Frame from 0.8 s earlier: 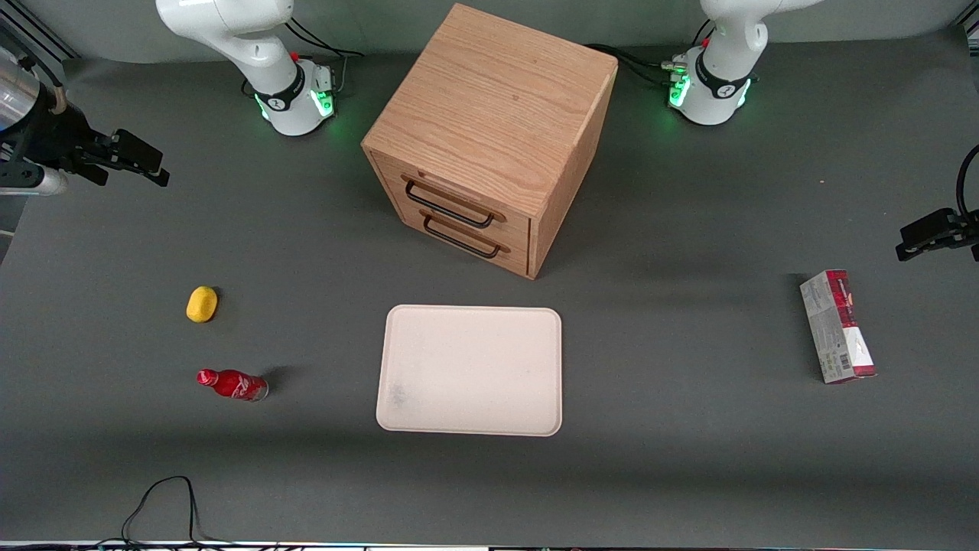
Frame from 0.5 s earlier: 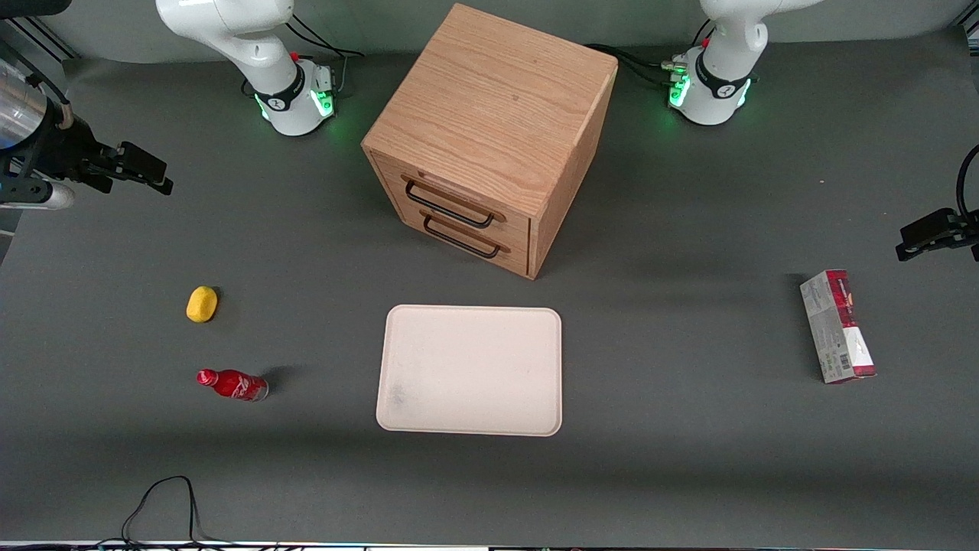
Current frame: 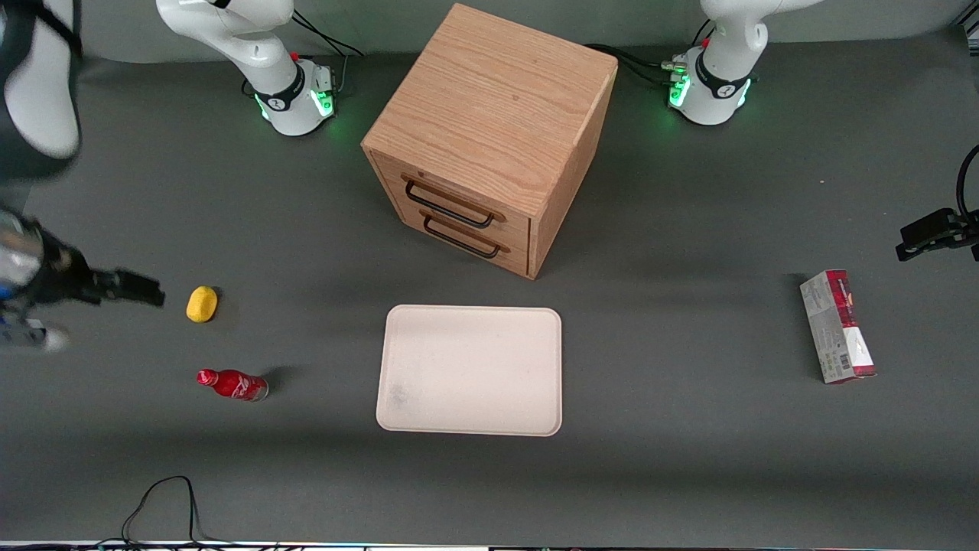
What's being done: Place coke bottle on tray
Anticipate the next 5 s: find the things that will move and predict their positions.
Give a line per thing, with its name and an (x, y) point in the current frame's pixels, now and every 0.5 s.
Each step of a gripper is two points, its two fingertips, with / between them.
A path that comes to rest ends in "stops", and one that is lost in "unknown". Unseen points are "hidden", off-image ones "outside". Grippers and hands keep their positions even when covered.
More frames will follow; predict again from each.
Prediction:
red coke bottle: (236, 384) (236, 384) (236, 384) (237, 384) (249, 378) (262, 373) (297, 377) (357, 391) (399, 401) stops
left gripper: (162, 302)/(158, 285) (209, 377)/(209, 366) (221, 379)/(222, 369) (233, 380)/(234, 371) (236, 371)/(238, 359) (239, 362)/(243, 346) (274, 366)/(279, 348) (348, 386)/(354, 367) (402, 405)/(408, 379) (370, 389)/(376, 365) (264, 325)/(265, 307)

